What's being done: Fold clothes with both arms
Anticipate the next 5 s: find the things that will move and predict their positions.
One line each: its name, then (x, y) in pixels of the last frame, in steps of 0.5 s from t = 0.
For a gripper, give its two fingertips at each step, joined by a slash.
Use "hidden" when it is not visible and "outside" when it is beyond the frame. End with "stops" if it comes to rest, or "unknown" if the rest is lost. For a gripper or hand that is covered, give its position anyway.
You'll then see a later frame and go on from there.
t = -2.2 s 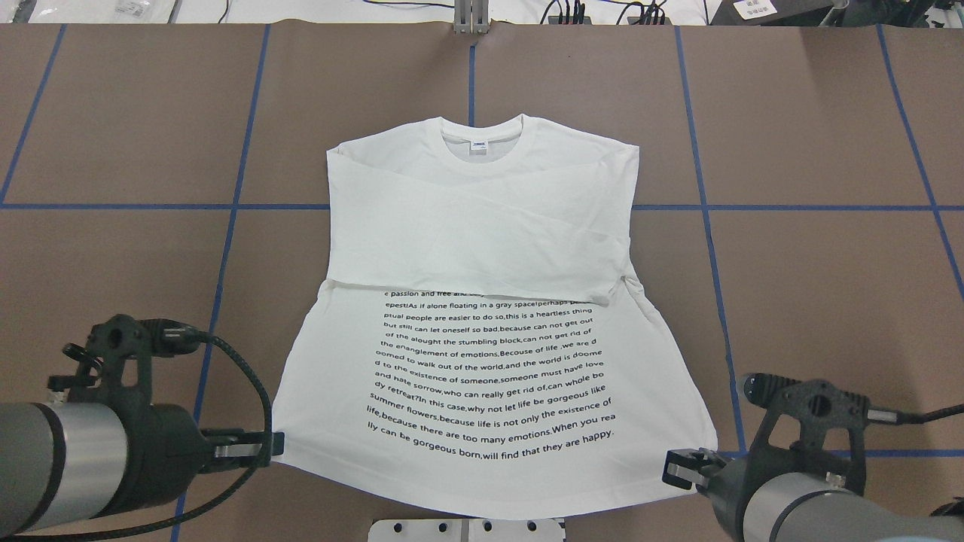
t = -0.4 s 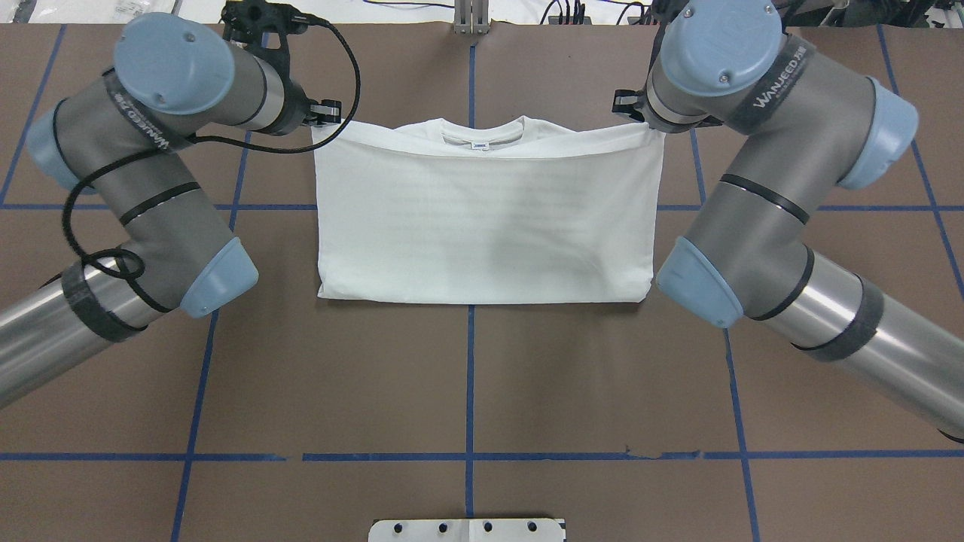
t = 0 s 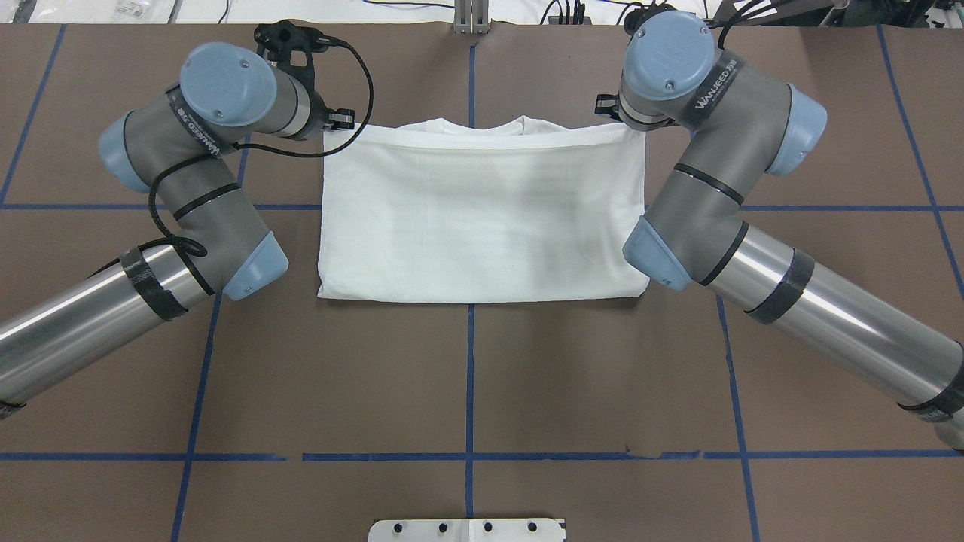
white t-shirt: (482, 214) (482, 217) (482, 217) (482, 217) (482, 217) (482, 217) (470, 217) (428, 219) (387, 217) (366, 192) (363, 188)
robot's left gripper: (331, 125)/(332, 125) (347, 160)/(349, 161) (348, 161)/(355, 163) (303, 170)/(345, 181) (297, 232)/(344, 241) (320, 265)/(361, 272) (338, 275)/(357, 278) (303, 282)/(306, 283) (222, 174)/(224, 175) (235, 88)/(241, 91) (221, 80)/(255, 93)
robot's right gripper: (634, 123)/(637, 123) (622, 145)/(625, 145) (615, 147)/(629, 148) (605, 145)/(658, 144) (608, 150)/(663, 149) (608, 152)/(662, 150) (607, 153)/(662, 151) (604, 156)/(659, 155) (598, 157)/(653, 155) (581, 158)/(635, 158) (519, 158)/(573, 165)

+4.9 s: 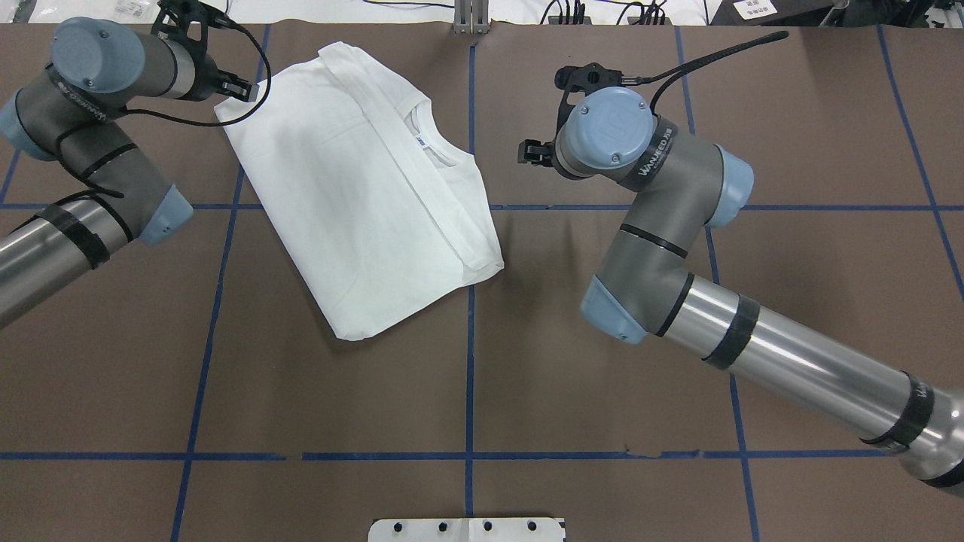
white t-shirt: (363, 188) (363, 188) (363, 188) (363, 188) (370, 191) (410, 207) (449, 223) (450, 229) (452, 235) stops
robot's left gripper: (225, 78)/(254, 90) (206, 84)/(255, 102) (204, 92)/(252, 108) (204, 93)/(253, 109) (204, 93)/(253, 109) (204, 95)/(252, 111) stops
robot's right gripper: (535, 159)/(589, 164) (449, 151)/(497, 161) (446, 163)/(481, 170) (454, 169)/(487, 174) (463, 170)/(471, 171) (494, 177)/(496, 178) (549, 239)/(551, 239) (544, 283)/(546, 283) (525, 275)/(563, 276) (487, 287)/(547, 286) (481, 345)/(527, 331)

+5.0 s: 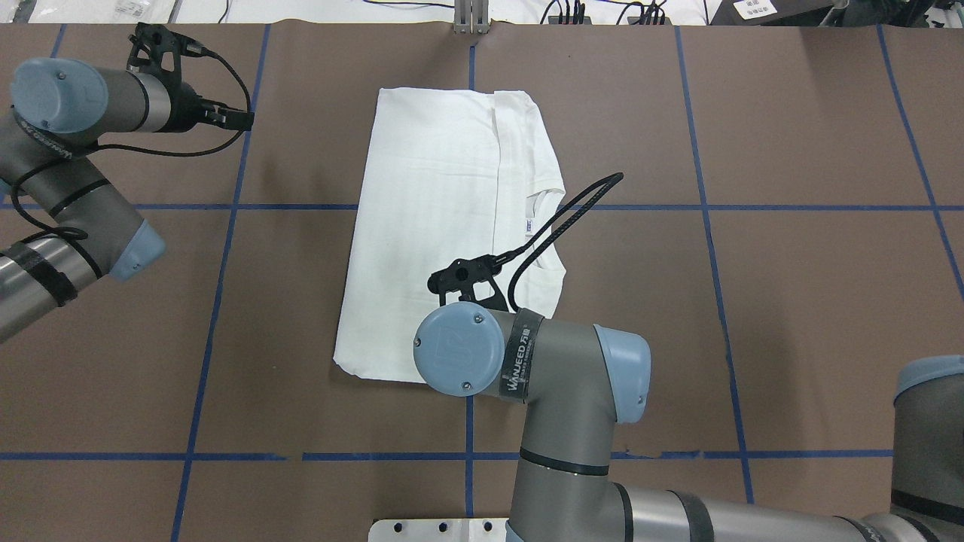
white t-shirt: (453, 241) (453, 241) (453, 241) (453, 241) (453, 241) (453, 241) (453, 241) (462, 246) (466, 251) stops
robot's left gripper: (205, 103)/(252, 119) (206, 106)/(254, 120) (207, 107)/(254, 121) (207, 107)/(255, 121) (207, 107)/(255, 121) (208, 108)/(255, 122) (212, 113)/(259, 126) (223, 121)/(269, 134) (223, 124)/(269, 136) stops
robot's right gripper: (481, 349)/(525, 335) (489, 371)/(514, 359) (486, 374)/(510, 362) (485, 374)/(510, 361) (479, 374)/(505, 360) (483, 375)/(506, 363) (502, 367)/(502, 367) (562, 371)/(563, 370) (564, 375)/(593, 367) (523, 308)/(581, 291) (534, 308)/(588, 288)

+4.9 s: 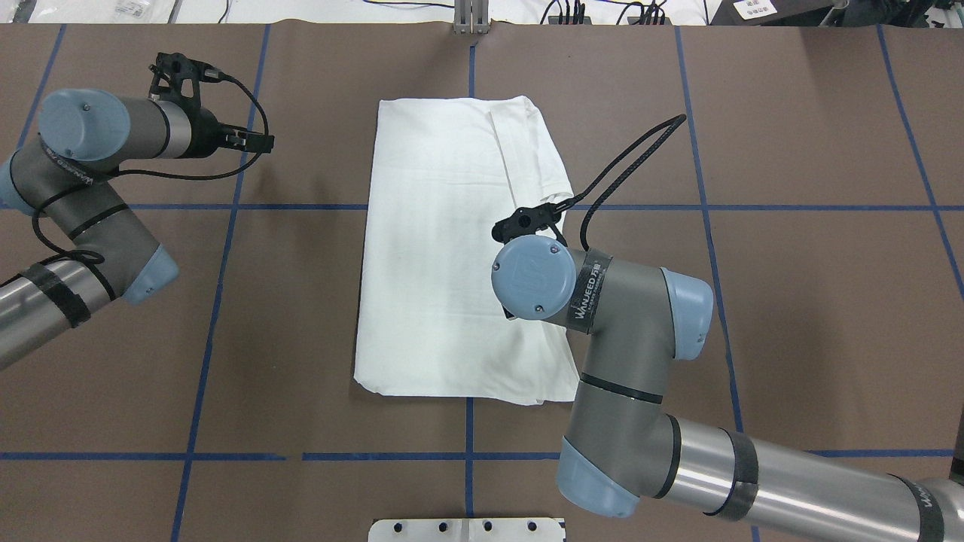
robot's right gripper: (531, 304)/(586, 284) (538, 315)/(591, 296) (547, 322)/(598, 302) (588, 295)/(639, 275) (608, 257)/(661, 237) (536, 217)/(588, 199) (517, 207)/(565, 190) (530, 205)/(578, 186) (545, 189)/(593, 170) (581, 184)/(629, 164) (635, 158)/(684, 136)

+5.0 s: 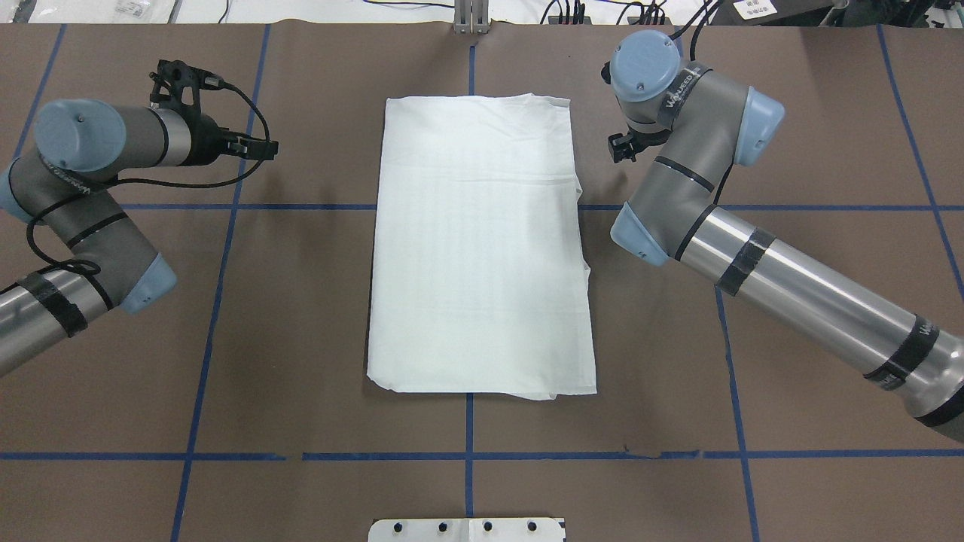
robot's left gripper: (232, 135)/(277, 147) (264, 148)/(308, 156) (308, 256)/(350, 256) (351, 354)/(394, 350) (367, 364)/(407, 361) (381, 363)/(399, 362) (375, 364)/(401, 362) (381, 363)/(400, 362) (390, 362)/(391, 362) stops
robot's right gripper: (632, 157)/(682, 135) (605, 167)/(659, 159) (589, 236)/(642, 251) (570, 297)/(618, 317) (570, 301)/(618, 321) (570, 302)/(619, 321) (569, 303)/(618, 322) (573, 308)/(618, 330) (564, 317)/(597, 346) (532, 339)/(559, 368) (527, 357)/(554, 388)

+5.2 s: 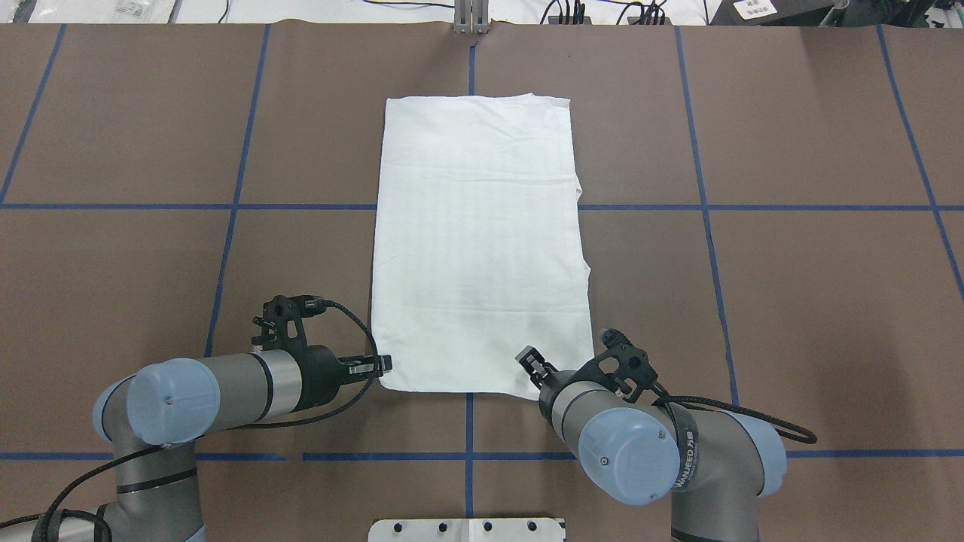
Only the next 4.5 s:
white t-shirt: (480, 250) (480, 250) (480, 250) (480, 250) (480, 250) (478, 266) (476, 301) (470, 310) (469, 292) (467, 274)
robot's left gripper: (390, 361)/(391, 361) (390, 361)/(391, 361) (390, 361)/(391, 361) (390, 361)/(391, 361) (392, 362)/(392, 361) (389, 368)/(390, 368) (380, 390)/(381, 390) (394, 363)/(396, 363) (375, 266)/(376, 266) (380, 210)/(381, 210)
robot's right gripper: (527, 361)/(555, 391) (528, 362)/(557, 394) (526, 362)/(556, 394) (521, 363)/(543, 387) (530, 367)/(533, 369) (537, 368)/(540, 370) (548, 404)/(552, 407) (548, 358)/(552, 362) (531, 292)/(534, 295) (521, 240)/(525, 242)

